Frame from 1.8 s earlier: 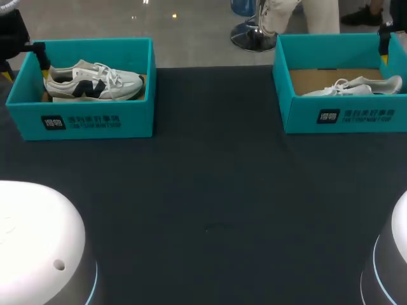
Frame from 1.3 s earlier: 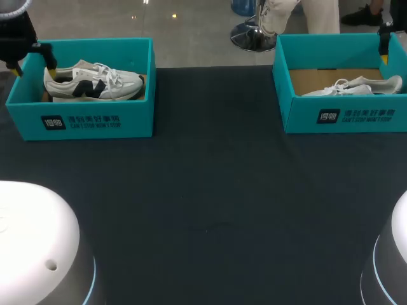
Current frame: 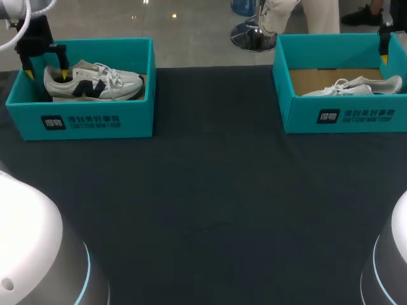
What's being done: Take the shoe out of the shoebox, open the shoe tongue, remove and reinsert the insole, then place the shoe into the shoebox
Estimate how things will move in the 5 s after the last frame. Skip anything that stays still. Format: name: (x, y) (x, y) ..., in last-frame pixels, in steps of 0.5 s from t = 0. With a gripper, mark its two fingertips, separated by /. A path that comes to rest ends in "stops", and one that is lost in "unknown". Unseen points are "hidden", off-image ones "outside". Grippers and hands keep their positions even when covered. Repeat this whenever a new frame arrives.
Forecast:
white sneaker with black logo: (94, 83) (94, 83) (94, 83) (95, 80) (90, 65) (80, 33) (78, 23) (78, 19) (94, 30) (122, 51) (150, 72)
robot's left gripper: (63, 77)/(35, 78) (65, 81)/(37, 81) (55, 78)/(43, 78) (50, 79)/(47, 79) (43, 64)/(40, 64) (28, 26)/(24, 26) (19, 8)/(15, 8) (18, 8)/(15, 8) (52, 16)/(49, 16) (100, 55)/(96, 55) (104, 67)/(101, 66)

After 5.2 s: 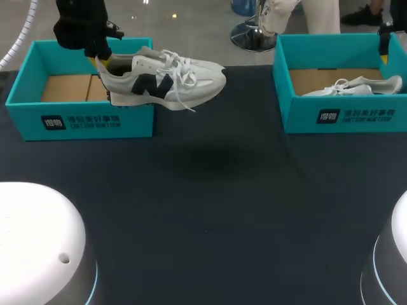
white sneaker with black logo: (161, 80) (201, 103) (227, 118) (230, 120) (234, 125) (235, 153) (235, 175) (235, 188) (234, 196) stops
robot's left gripper: (104, 67)/(101, 66) (138, 87)/(135, 86) (173, 102)/(170, 101) (172, 104)/(169, 103) (173, 106)/(169, 105) (177, 135)/(173, 134) (182, 156)/(179, 155) (182, 170)/(179, 168) (183, 177)/(180, 175) (193, 175)/(177, 169) (184, 152)/(149, 148)

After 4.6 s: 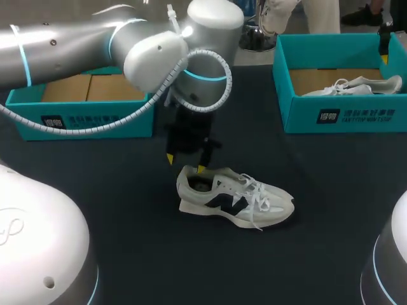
robot's left gripper: (196, 172)/(175, 164) (174, 151)/(138, 149) (153, 152)/(117, 159) (140, 149)/(108, 165) (109, 161)/(84, 189) (89, 174)/(76, 209) (87, 176)/(77, 211) (91, 181)/(81, 213) (92, 182)/(82, 213) (103, 186)/(95, 217) (135, 188)/(128, 219)

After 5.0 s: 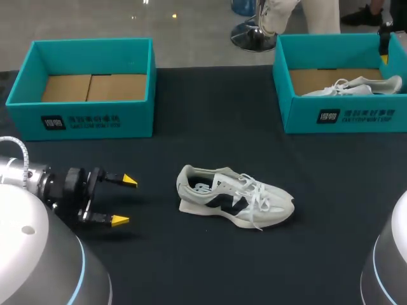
robot's left gripper: (135, 188)/(128, 219) (154, 185)/(148, 214) (171, 181)/(165, 209) (184, 178)/(176, 204) (188, 184)/(180, 210) (190, 183)/(182, 210) (194, 184)/(185, 210) (197, 185)/(191, 208) (193, 185)/(189, 208) (189, 187)/(188, 210) (189, 187)/(188, 210)

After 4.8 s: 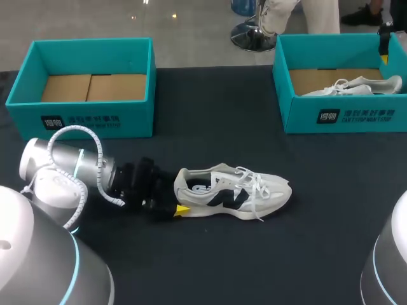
robot's right gripper: (387, 63)/outside (387, 63)/outside (387, 63)/outside (387, 63)/outside (378, 66)/outside (363, 73)/(397, 74) (363, 75)/(397, 76) (363, 75)/(397, 76) (363, 77)/(397, 77) (339, 92)/(375, 93) (322, 112)/(358, 115)

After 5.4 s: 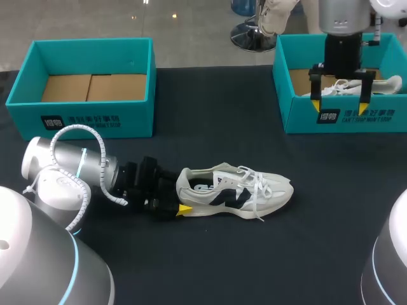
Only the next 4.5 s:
robot's right gripper: (321, 111)/(357, 114) (319, 110)/(355, 112) (292, 118)/(329, 121) (269, 128)/(306, 130) (246, 140)/(282, 143) (233, 147)/(269, 152) (231, 147)/(267, 152) (206, 163)/(243, 164) (195, 176)/(231, 173) (200, 180)/(234, 175)

